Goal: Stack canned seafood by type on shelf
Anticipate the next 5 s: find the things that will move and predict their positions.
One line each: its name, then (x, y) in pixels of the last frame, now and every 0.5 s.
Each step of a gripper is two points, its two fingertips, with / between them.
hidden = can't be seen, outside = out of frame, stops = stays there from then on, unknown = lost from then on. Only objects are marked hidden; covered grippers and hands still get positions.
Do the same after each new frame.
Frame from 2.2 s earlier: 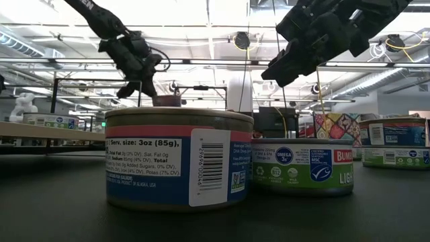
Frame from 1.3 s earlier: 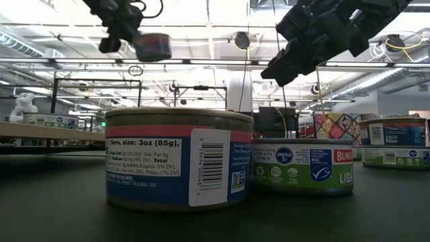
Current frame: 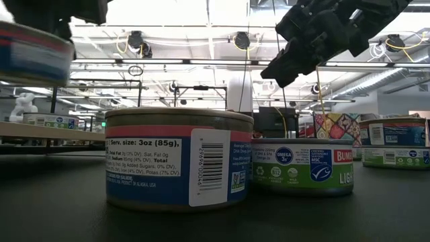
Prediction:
blue salmon can: (32, 54) (12, 82) (8, 89) (10, 93) (10, 93) (9, 94) (6, 94) stops
left gripper: (10, 44)/(40, 47) (0, 71)/(13, 70) (0, 77)/(8, 76) (0, 80)/(11, 78) (22, 70)/(35, 68) (42, 62)/(58, 60) (19, 68)/(39, 66) (79, 26)/(101, 25) (163, 37)/(164, 34) (189, 44)/(186, 41) (216, 34)/(212, 30)
right gripper: (260, 75)/(267, 67) (257, 69)/(259, 65) (255, 65)/(258, 61) (251, 63)/(255, 59) (251, 63)/(255, 58) (251, 62)/(254, 56) (251, 61)/(254, 55) (251, 60)/(254, 54) (249, 55)/(252, 51) (252, 70)/(261, 56) (277, 75)/(286, 61)

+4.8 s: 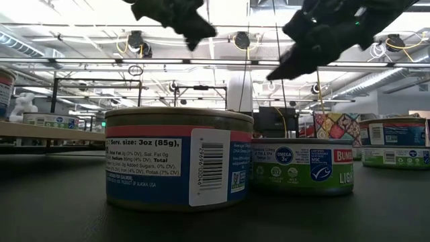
blue salmon can: (179, 159) (179, 159) (179, 159) (179, 159) (179, 159) (179, 159) (174, 151) (165, 137) (156, 123) (155, 74) (125, 45)
left gripper: (216, 34)/(212, 30) outside (204, 89)/(218, 86) (190, 113)/(205, 109) (182, 128)/(197, 124) (181, 133)/(195, 129) (177, 125)/(193, 122) (171, 112)/(189, 110) (164, 99)/(186, 99) (155, 56)/(180, 57) (123, 31)/(148, 35)
right gripper: (267, 79)/(279, 58) (292, 71)/(297, 65) (301, 47)/(305, 42) (298, 42)/(302, 38) (297, 41)/(301, 37) (297, 41)/(301, 37) (297, 41)/(301, 37) (297, 41)/(301, 37) (298, 42)/(302, 38) stops

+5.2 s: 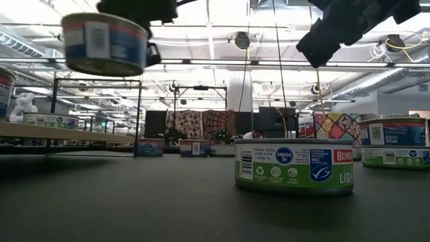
blue salmon can: (105, 44) (47, 35) hidden hidden hidden hidden hidden hidden hidden hidden hidden
left gripper: (104, 32)/(129, 36) (44, 27)/(69, 31) outside outside outside outside outside outside outside outside outside
right gripper: (296, 47)/(300, 42) (280, 54)/(284, 46) (267, 43)/(271, 38) (261, 33)/(263, 28) (261, 33)/(263, 28) (258, 26)/(261, 20) (258, 26)/(261, 20) (258, 26)/(261, 20) (258, 26)/(261, 20) (258, 26)/(261, 21) (272, 38)/(275, 33)

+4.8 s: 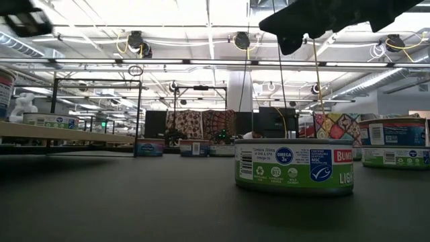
blue salmon can: (392, 132) (392, 132) (392, 132) (392, 132) (392, 132) (392, 132) (373, 132) (352, 132) stops
green tuna can: (396, 157) (396, 157) (396, 157) (396, 157) (396, 157) (396, 157) (376, 157) (354, 157) stops
left gripper: outside outside (212, 3)/(208, 1) (207, 9)/(204, 4) (203, 14)/(200, 7) (203, 16)/(200, 8) (203, 17)/(200, 9) (207, 22)/(205, 13) (244, 58)/(245, 48) (291, 95)/(296, 83) (322, 116)/(329, 104)
right gripper: (259, 27)/(261, 22) (292, 54)/(295, 50) (329, 76)/(334, 73) (372, 91)/(379, 88) (405, 105)/(416, 103) (396, 116)/(417, 115) (372, 118)/(394, 121) (359, 117)/(375, 123) (361, 122)/(372, 123) (356, 118)/(362, 117) (356, 112)/(362, 113)

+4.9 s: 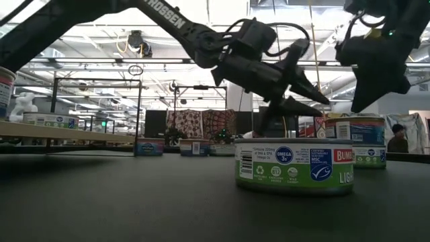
blue salmon can: (355, 132) (355, 132) (355, 132) (355, 132) (349, 132) (345, 132) (345, 130) (342, 123) (334, 106) (291, 67) (213, 44)
green tuna can: (355, 157) (355, 157) (355, 157) (355, 157) (350, 157) (347, 157) stops
left gripper: (322, 115)/(329, 103) (322, 118)/(329, 107) (321, 121)/(329, 111) (320, 122)/(329, 113) (319, 124)/(327, 116) (318, 128)/(327, 119) (318, 126)/(327, 119) (316, 117)/(325, 112) (310, 101)/(318, 97) (271, 62)/(282, 56) (194, 40)/(208, 36)
right gripper: (352, 112)/(357, 112) (374, 115)/(379, 116) (395, 118)/(401, 119) (395, 127)/(402, 128) (380, 131)/(386, 133) (374, 130)/(380, 131) (375, 130)/(380, 131) (372, 121)/(377, 123) (364, 99)/(369, 101) (370, 93)/(374, 95) (359, 85)/(363, 88)

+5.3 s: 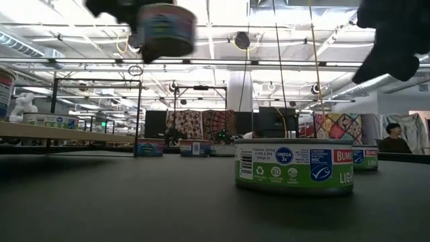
blue salmon can: (167, 31) (55, 28) (17, 38) (11, 43) stops
left gripper: (148, 27)/(165, 24) (44, 24)/(71, 26) (8, 37)/(32, 39) (2, 47)/(21, 51) (1, 48)/(19, 54) (2, 47)/(20, 54) (4, 46)/(22, 56) (6, 44)/(23, 57) (49, 43)/(61, 52) (120, 41)/(121, 44) (177, 40)/(170, 37)
right gripper: (352, 80)/(356, 83) (332, 58)/(335, 62) (326, 58)/(329, 63) stops

